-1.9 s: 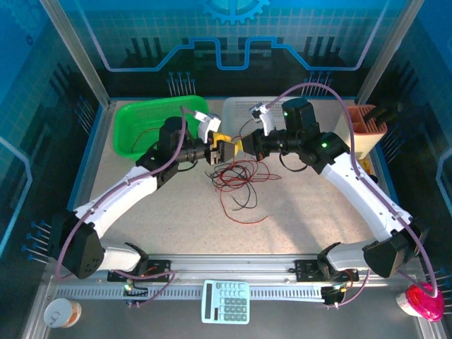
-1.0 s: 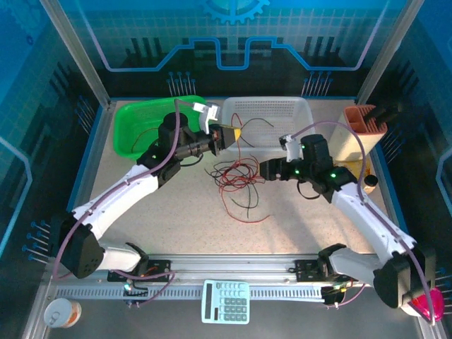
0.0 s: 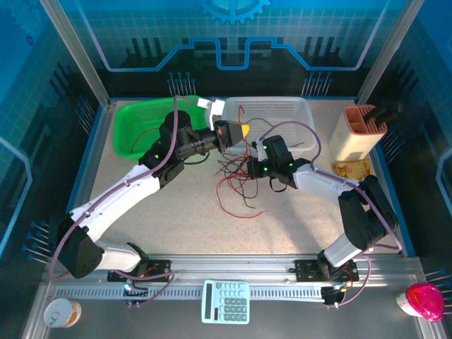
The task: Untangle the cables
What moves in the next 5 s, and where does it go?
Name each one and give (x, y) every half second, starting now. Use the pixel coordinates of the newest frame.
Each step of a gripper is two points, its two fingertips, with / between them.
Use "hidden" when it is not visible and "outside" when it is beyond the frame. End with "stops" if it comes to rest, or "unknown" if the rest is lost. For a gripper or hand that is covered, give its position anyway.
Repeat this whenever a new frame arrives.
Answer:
red cable: (240, 146) (232, 140) (223, 134) (220, 134) (214, 121) (205, 86) (185, 69) (168, 85) (158, 119) (158, 127) (157, 129)
red cable: (234, 194) (229, 195) (223, 195) (196, 195) (197, 194) stops
black cable: (239, 179) (235, 184) (232, 190) (227, 193) (228, 191) (229, 196) stops
tangle of red and black cables: (242, 173) (237, 178) (232, 184) (226, 188) stops
robot's left gripper: (248, 126)/(248, 127) (232, 101)/(233, 101) (206, 80)/(206, 80) (226, 93)/(226, 93) (221, 77)/(221, 77) (202, 33)/(202, 33) (176, 11)/(176, 11) (150, 31)/(150, 31) (161, 100)/(161, 99) (156, 128)/(156, 128) (144, 134)/(159, 132)
robot's right gripper: (249, 167)/(250, 167) (252, 166)/(252, 166) (250, 164)/(251, 163) (246, 175)/(260, 170) (247, 177)/(263, 172) (247, 169)/(264, 164) (248, 166)/(264, 162) (252, 166)/(269, 161) stops

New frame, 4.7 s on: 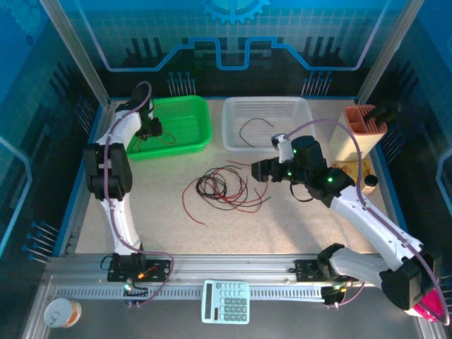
red cable: (157, 129) (157, 128) (156, 128) (157, 131) (158, 142) (158, 142) (159, 142) (159, 141) (158, 130) stops
robot's left gripper: (150, 135)/(157, 133) (140, 130)/(158, 128) (134, 97)/(156, 91) (137, 83)/(155, 70) (147, 108)/(164, 101) (149, 134)/(163, 132) (156, 144)/(166, 143) (165, 147)/(165, 147) (163, 128)/(163, 128) (154, 109)/(154, 109) (164, 131)/(178, 134)

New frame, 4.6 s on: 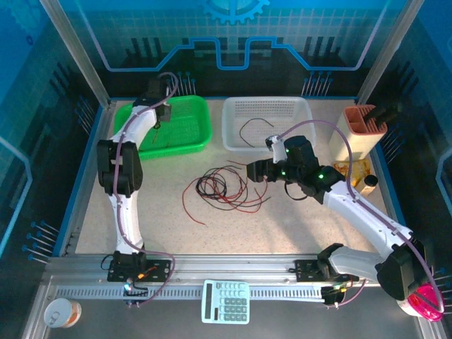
red cable: (200, 193) (200, 193) (200, 193) (200, 193) (200, 193) (199, 193) (200, 187) (205, 164) (219, 141) (234, 135) (219, 136)
robot's left gripper: (156, 113)/(156, 113) (163, 131)/(180, 135) (166, 110)/(187, 105) (157, 134)/(176, 122) (132, 136)/(145, 117) (130, 134)/(143, 116) (133, 132)/(146, 114) (160, 129)/(175, 119) (189, 119)/(206, 123) (202, 108)/(219, 122) (213, 111)/(218, 117)
robot's right gripper: (248, 168)/(263, 164) (245, 171)/(261, 168) (241, 175)/(256, 174) (203, 204)/(215, 196) (184, 220)/(195, 210) (185, 218)/(193, 210) (188, 210)/(188, 209) (201, 145)/(202, 145) (224, 119)/(224, 119) (227, 118)/(228, 118) (234, 125)/(234, 125)

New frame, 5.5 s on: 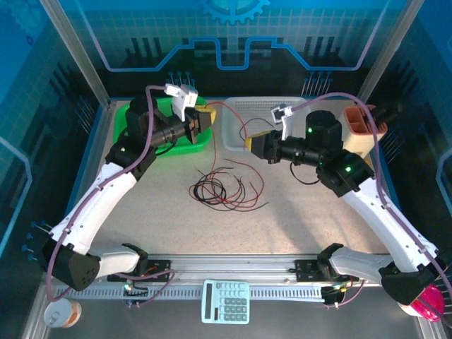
red cable: (222, 132) (216, 105) (194, 84) (186, 105) (179, 118) (175, 123) (171, 128) (168, 131) stops
robot's left gripper: (215, 111)/(215, 111) (206, 83)/(207, 83) (177, 66)/(178, 66) (170, 92)/(170, 92) (160, 117)/(161, 117) (152, 130)/(155, 130) (142, 132)/(158, 129) (140, 112)/(163, 102) (188, 153)/(209, 143) (213, 152)/(230, 134) (212, 146)/(228, 119)
robot's right gripper: (247, 140)/(250, 139) (249, 152)/(263, 146) (251, 162)/(266, 157) (251, 162)/(267, 158) (250, 162)/(265, 158) (251, 164)/(267, 159) (252, 166)/(268, 161) (259, 189)/(278, 189) (262, 201)/(277, 208) (262, 203)/(271, 210) (260, 204)/(268, 210)

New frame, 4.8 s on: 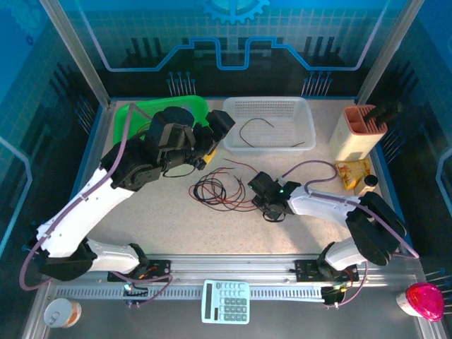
black cable: (226, 198) (226, 197) (227, 197) (238, 189) (244, 170) (247, 148) (249, 128) (243, 140) (243, 141) (241, 141) (263, 106)
tangle of red and black cables: (225, 188) (225, 188) (225, 188) (233, 185) (243, 186) (248, 186) (249, 180) (246, 187) (246, 187) (245, 188) (243, 190)
robot's left gripper: (215, 149)/(232, 125) (214, 146)/(231, 121) (212, 139)/(227, 115) (213, 148)/(232, 131) (210, 144)/(230, 134) (203, 146)/(226, 141) (204, 147)/(228, 148) (208, 161)/(225, 152) (223, 174)/(235, 161) (231, 176)/(236, 171) (227, 175)/(228, 175)
robot's right gripper: (259, 201)/(267, 208) (260, 205)/(268, 211) (264, 206)/(265, 206) (268, 170)/(268, 171) (261, 129)/(262, 129) (261, 99)/(261, 99) (264, 69)/(264, 69) (254, 90)/(254, 90) (251, 90)/(251, 90) (250, 94)/(250, 93) (299, 44)/(299, 45)

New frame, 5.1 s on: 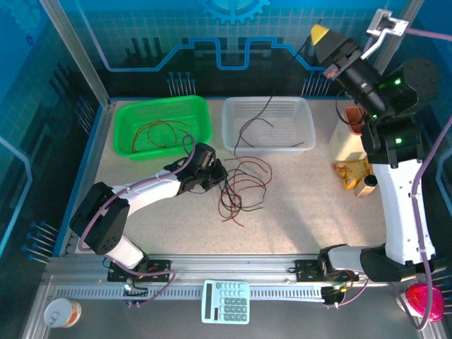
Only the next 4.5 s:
black cable: (269, 97) (282, 88) (275, 92) (263, 105) (257, 124) (258, 133) (254, 130) stops
robot's left gripper: (225, 175)/(226, 175) (219, 176)/(228, 171) (212, 168)/(231, 157) (210, 161)/(229, 152) (210, 161)/(229, 151) (205, 159)/(227, 153) (199, 158)/(222, 155) (195, 168)/(219, 167) (182, 175)/(207, 171) (181, 176)/(204, 170)
robot's right gripper: (314, 29)/(314, 29) (317, 9)/(317, 9) (303, 10)/(303, 10) (277, 59)/(277, 59) (266, 107)/(266, 107) (279, 126)/(286, 129) (276, 111)/(294, 117) (260, 117)/(278, 120) (238, 201)/(253, 196) (233, 209)/(243, 205)

